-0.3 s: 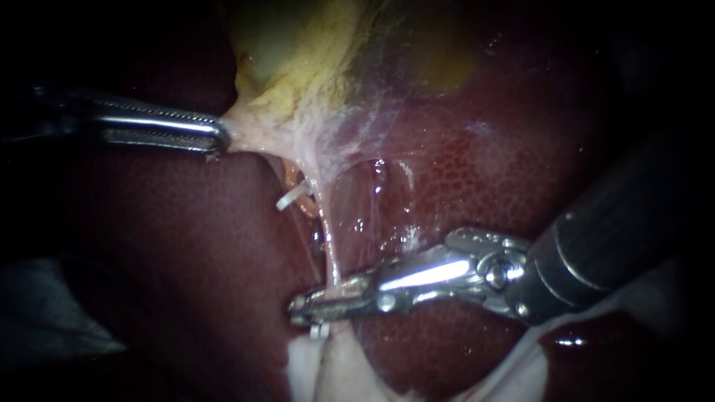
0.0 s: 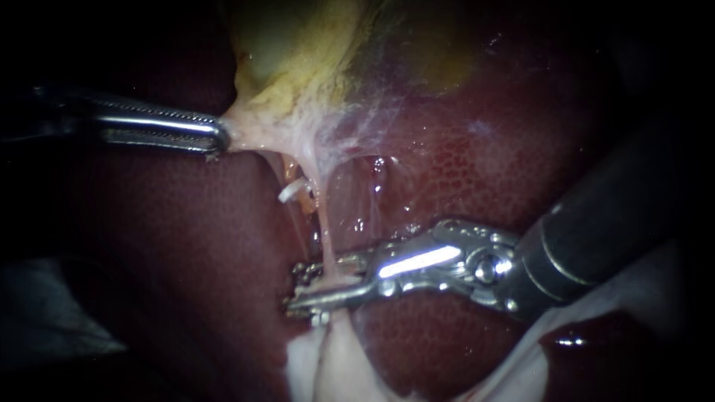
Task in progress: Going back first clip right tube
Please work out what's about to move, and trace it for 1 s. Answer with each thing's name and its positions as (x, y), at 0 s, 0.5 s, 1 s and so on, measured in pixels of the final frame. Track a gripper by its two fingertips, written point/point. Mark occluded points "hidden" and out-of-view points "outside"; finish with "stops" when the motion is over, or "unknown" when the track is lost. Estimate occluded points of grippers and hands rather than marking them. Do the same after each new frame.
right gripper: (295, 271)/(287, 308) (343, 233)/(333, 276) (423, 200)/(421, 270)

